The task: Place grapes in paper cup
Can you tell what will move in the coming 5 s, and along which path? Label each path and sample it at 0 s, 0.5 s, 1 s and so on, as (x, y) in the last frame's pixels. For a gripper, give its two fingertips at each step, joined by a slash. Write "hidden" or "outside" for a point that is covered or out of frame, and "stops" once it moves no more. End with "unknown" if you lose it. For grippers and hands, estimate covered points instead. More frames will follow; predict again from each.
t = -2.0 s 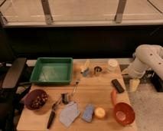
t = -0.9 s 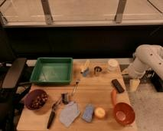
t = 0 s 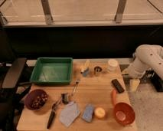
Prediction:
robot's right gripper: (130, 91)/(121, 76) (130, 90)/(120, 75) (118, 89)/(104, 74) (105, 94)/(87, 81) (105, 94)/(87, 81) (99, 87)/(81, 78) (79, 85)/(60, 79) (71, 86)/(51, 81) (69, 87)/(50, 82) (57, 90)/(37, 88) (50, 97)/(30, 97)

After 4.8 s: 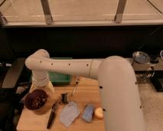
bunch of red grapes: (39, 101) (39, 101) (40, 101) (40, 100) (45, 96) (52, 84) (66, 70) (76, 64) (80, 64) (86, 63) (92, 61)
purple bowl: (36, 100) (36, 100) (36, 99) (36, 98) (38, 98) stops
robot's right gripper: (52, 94)/(32, 94) (49, 101)/(29, 101) (45, 103)/(35, 103) (43, 101)/(42, 101) (46, 93)/(45, 93) (51, 83)/(49, 83) (68, 65)/(67, 65) (80, 61)/(79, 60) (81, 61)/(80, 60) (88, 59)/(87, 58) (95, 57)/(94, 56)

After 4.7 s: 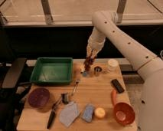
bunch of red grapes: (89, 62) (94, 61) (99, 60) (100, 59) (106, 57) (111, 54) (111, 54) (110, 53) (109, 53) (111, 54) (112, 54)
robot's right gripper: (91, 58)/(90, 58) (98, 56)/(97, 55) (102, 55)/(101, 55) (102, 55)/(101, 55) (108, 51)/(107, 51) (112, 50)/(111, 49) (116, 49)/(115, 48) (116, 50)/(115, 49) (113, 50)/(112, 49) stops

